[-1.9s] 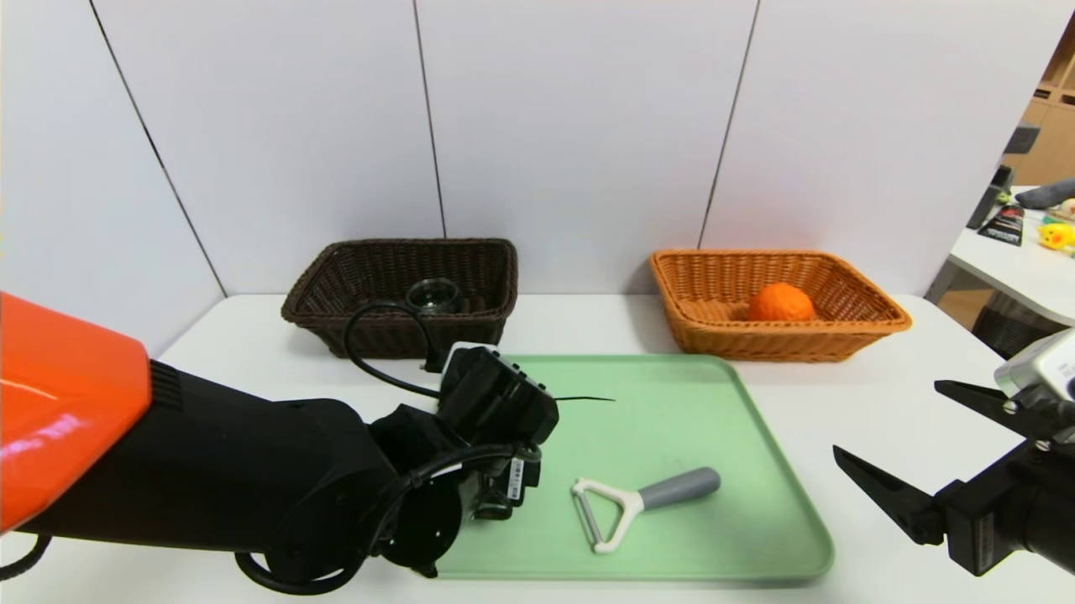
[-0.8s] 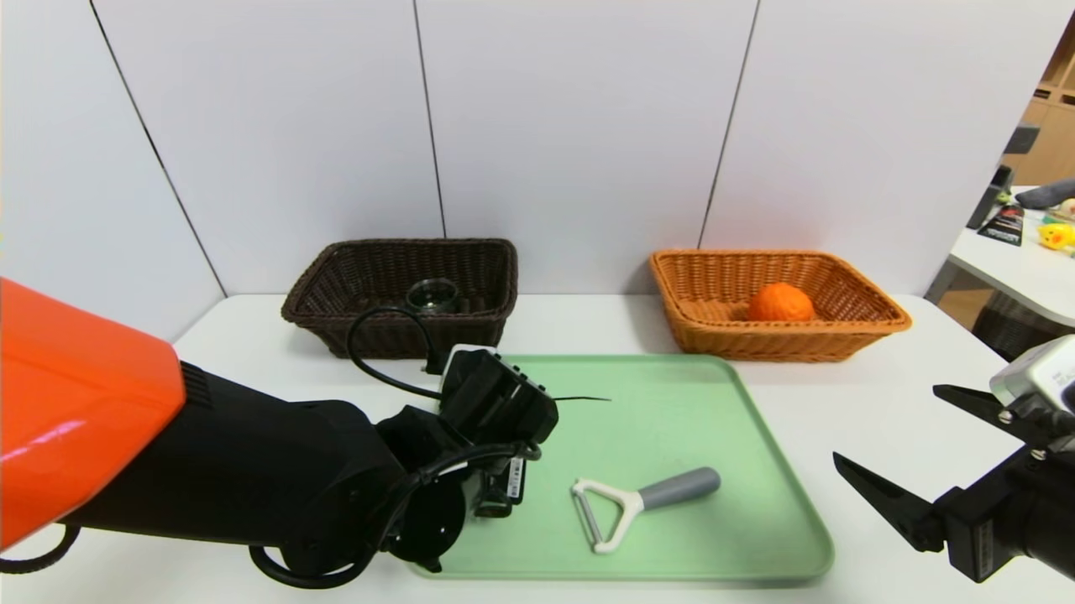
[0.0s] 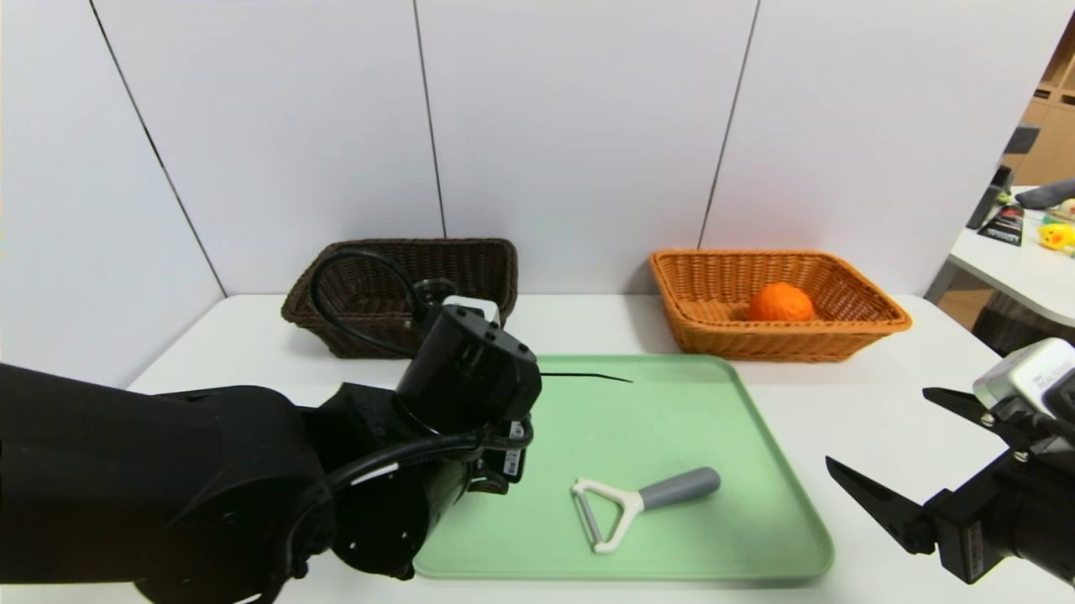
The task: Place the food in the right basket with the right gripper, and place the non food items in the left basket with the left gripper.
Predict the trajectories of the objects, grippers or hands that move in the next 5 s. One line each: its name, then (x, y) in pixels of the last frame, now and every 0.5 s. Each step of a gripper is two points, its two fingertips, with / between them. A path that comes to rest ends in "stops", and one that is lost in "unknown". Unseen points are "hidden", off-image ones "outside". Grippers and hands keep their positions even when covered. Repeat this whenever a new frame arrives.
flat grey box: hidden (448, 273) (407, 226) (380, 203) (388, 230) (398, 250) (409, 270) (408, 283) (399, 290) (390, 297) (388, 299)
robot's left gripper: (478, 404)/(492, 406) (440, 307)/(456, 312) (379, 213)/(393, 217) (366, 217)/(376, 223) (377, 224)/(385, 232) (390, 245)/(395, 253) (403, 270)/(408, 278) (400, 295)/(405, 302) (394, 273)/(411, 300) (386, 239)/(413, 280) (373, 219)/(403, 270)
robot's right gripper: (837, 465)/(929, 400) (835, 464)/(926, 398) (835, 464)/(926, 397) (833, 463)/(924, 396) (833, 468)/(923, 402) (833, 475)/(922, 408) (834, 483)/(922, 414) (825, 485)/(911, 417) (814, 491)/(896, 422) (795, 485)/(875, 417) (789, 488)/(867, 419)

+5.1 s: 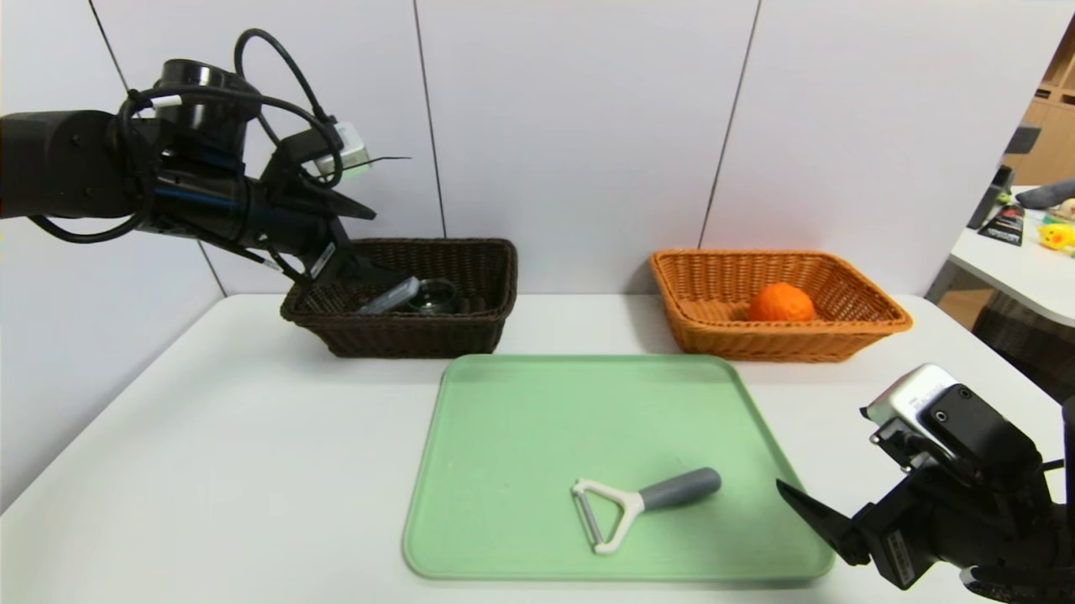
robot's left gripper: (371, 218)/(401, 270) (358, 212)/(389, 275) (372, 233)/(399, 318) (414, 297)/(426, 415) (470, 355)/(473, 493) (505, 356)/(513, 479) (537, 367)/(546, 483) (569, 370)/(579, 483) (610, 383)/(627, 492) (621, 410)/(639, 514) (641, 430)/(664, 533)
robot's right gripper: (789, 487)/(867, 418) (789, 482)/(868, 413) (788, 476)/(869, 408) (789, 473)/(871, 405) (792, 471)/(874, 403) (789, 468)/(871, 400) (791, 461)/(875, 395) (791, 458)/(875, 392) (792, 457)/(877, 390) (794, 451)/(880, 385) (795, 446)/(881, 380)

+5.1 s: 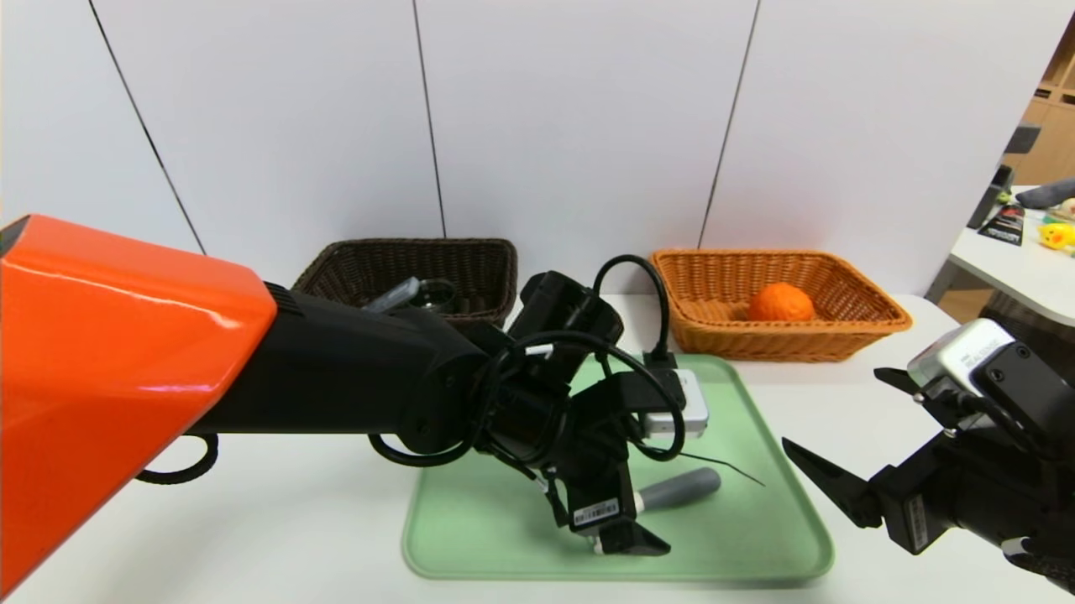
white peeler with grey handle: (643, 503) (643, 503) (643, 503) (643, 503) (644, 502) (648, 496) (637, 481) (623, 463) (601, 440) (524, 377) (467, 319)
robot's left gripper: (642, 433)/(665, 536) (653, 445)/(676, 547) (653, 437)/(679, 535) (649, 441)/(676, 537) (645, 442)/(674, 535) (652, 465)/(664, 506) (660, 465)/(664, 478) (657, 449)/(661, 462) (607, 430)/(609, 445) (522, 362)/(522, 376) (470, 313)/(469, 325)
robot's right gripper: (795, 446)/(881, 380) (799, 443)/(887, 376) (804, 440)/(894, 373) (811, 440)/(901, 372) (815, 440)/(907, 372) stops

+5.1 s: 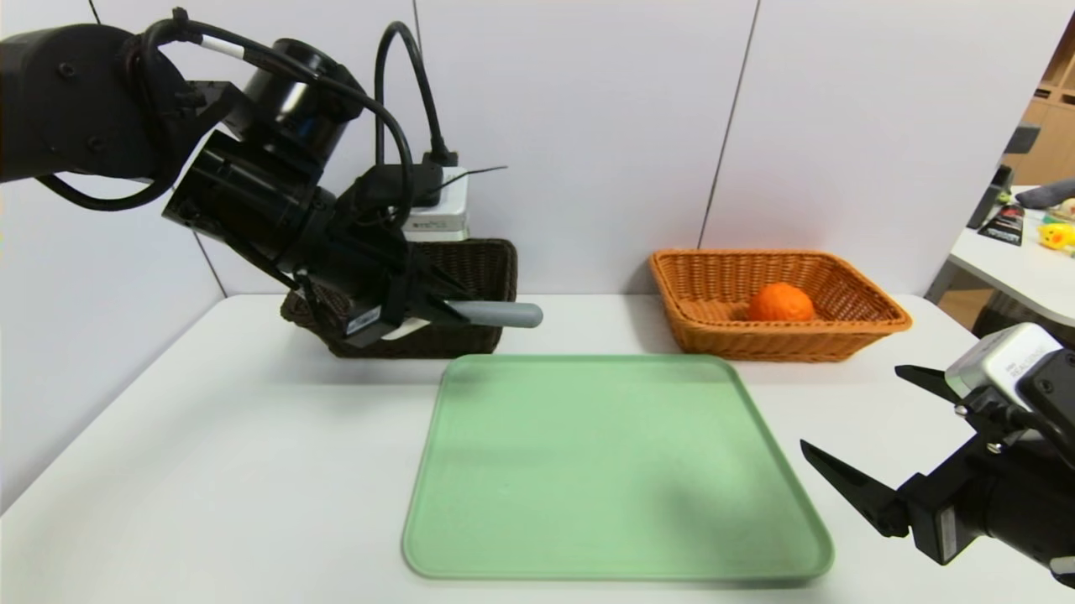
white peeler with grey handle: (460, 312) (438, 287) (414, 275) (397, 277) (400, 285) (398, 286) (390, 291) (380, 298) stops
robot's left gripper: (466, 304)/(465, 316) (439, 274)/(439, 284) (417, 264)/(416, 274) (402, 267)/(402, 276) (406, 278)/(406, 286) (404, 280)/(405, 288) (403, 280)/(404, 291) (399, 260)/(404, 301) (385, 234)/(392, 292) (347, 212)/(353, 287) (286, 215)/(296, 306)
robot's right gripper: (813, 448)/(902, 378) (813, 453)/(902, 383) (814, 461)/(902, 390) (817, 469)/(904, 397) (821, 476)/(908, 403) (819, 477)/(906, 404) (813, 478)/(898, 405) (807, 483)/(890, 409) (803, 485)/(885, 411) stops

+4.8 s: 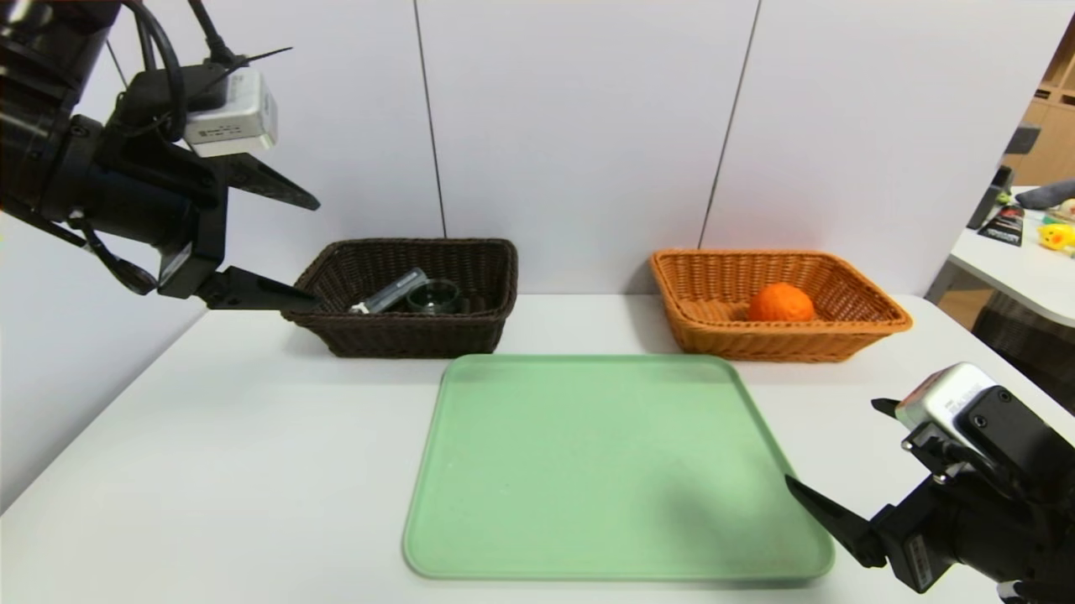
robot's left gripper: (313, 207)/(320, 293) (244, 234)/(254, 336) (170, 287)/(196, 400) (91, 351)/(162, 440) (34, 418)/(141, 475) outside/(115, 518) outside/(100, 510) outside/(95, 505) outside/(66, 542) outside/(63, 591) outside
robot's right gripper: (798, 483)/(879, 411) (799, 477)/(881, 406) (800, 475)/(883, 404) (812, 473)/(899, 403) (842, 464)/(936, 399) (887, 434)/(998, 384) (954, 405)/outside (1070, 398)/outside outside outside outside

